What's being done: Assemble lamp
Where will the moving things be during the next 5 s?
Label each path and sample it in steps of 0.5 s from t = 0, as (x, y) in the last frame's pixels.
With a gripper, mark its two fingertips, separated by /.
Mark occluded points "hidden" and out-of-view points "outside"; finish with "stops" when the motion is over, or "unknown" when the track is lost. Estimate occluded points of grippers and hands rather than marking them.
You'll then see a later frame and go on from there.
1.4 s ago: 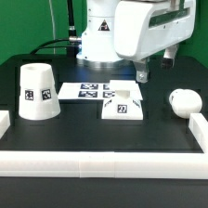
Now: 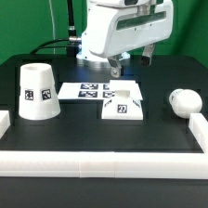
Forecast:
white lamp base: (122, 102) (122, 102) (122, 102) (122, 102) (122, 102) (124, 103) (127, 105) (130, 108) (144, 121) (161, 134) (174, 140)
gripper: (120, 75)/(143, 66) (107, 74)/(141, 70) (109, 73)/(145, 72) (105, 77)/(140, 77) (105, 86)/(139, 86) (107, 91)/(140, 90) (111, 91)/(137, 90) (115, 95)/(142, 94) (125, 108)/(155, 106) (145, 121)/(178, 119) (160, 127)/(194, 125)

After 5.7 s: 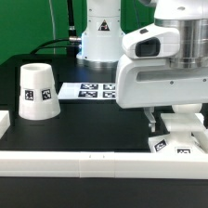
white lamp bulb: (186, 103) (186, 103) (186, 103) (186, 103) (186, 103) (186, 103) (186, 103) (185, 103) (182, 103) stops
gripper: (162, 130)/(205, 127) (155, 113)/(199, 110) (171, 91)/outside (178, 92)/outside (179, 98)/outside (173, 96)/(206, 94) (170, 95)/(205, 94) (168, 99)/(202, 98) (166, 102)/(199, 101) (166, 102)/(199, 101) (169, 101)/(196, 100)

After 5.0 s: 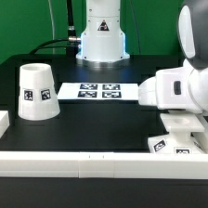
white lamp bulb: (182, 103) (182, 89) (185, 72) (190, 73) (191, 62) (187, 63) (178, 60) (178, 62) (180, 67) (187, 73) (191, 80)
gripper: (169, 101)/(196, 100) (169, 97)/(197, 95) (171, 70)/(201, 67) (175, 71)/(206, 66) (176, 55)/outside (169, 53)/(203, 49) (159, 52)/(193, 47) (159, 49)/(192, 46) (159, 55)/(193, 52) (162, 60)/(194, 57) (172, 69)/(202, 66)

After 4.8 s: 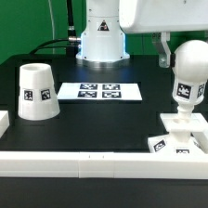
white lamp bulb: (191, 77) (191, 83) (190, 89) (190, 91) (190, 91) (189, 91) (188, 92) (187, 91) stops
gripper: (173, 66)/(203, 63) (171, 71)/(202, 68) (171, 79)/(202, 76) (173, 79)/(203, 76) (173, 79)/(203, 77) (171, 79)/(202, 77) (170, 80)/(200, 80) (167, 79)/(203, 78) (168, 69)/(205, 68) (168, 64)/(205, 63) (170, 71)/(205, 66)

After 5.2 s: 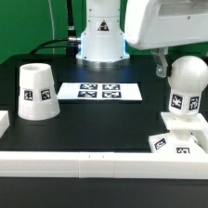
gripper: (169, 74)/(205, 68) (167, 77)/(203, 71) (168, 79)/(199, 73) (168, 78)/(201, 74) (164, 77)/(205, 77) (167, 76)/(205, 80) (173, 74)/(203, 82) (172, 74)/(206, 83) (165, 77)/outside (164, 79)/outside (169, 81)/outside

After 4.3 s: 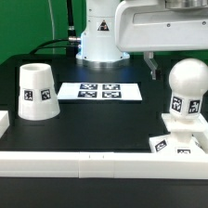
white lamp base: (181, 142) (181, 142) (181, 142) (181, 142) (181, 142) (181, 142) (179, 142) (174, 140) (175, 139) (178, 139) (180, 139)
white lamp bulb: (187, 93) (187, 93) (187, 93) (187, 93) (187, 93) (187, 93) (185, 93) (180, 93) (181, 93) (184, 93) (186, 93)
gripper: (164, 78)/outside (167, 81)/outside (169, 83)/(205, 74) (177, 84)/(194, 73) (192, 90)/(187, 77) (202, 90)/(183, 77) (198, 90)/(184, 78) (182, 89)/(183, 78) (174, 89)/(191, 79) (169, 87)/(199, 81) (169, 84)/outside

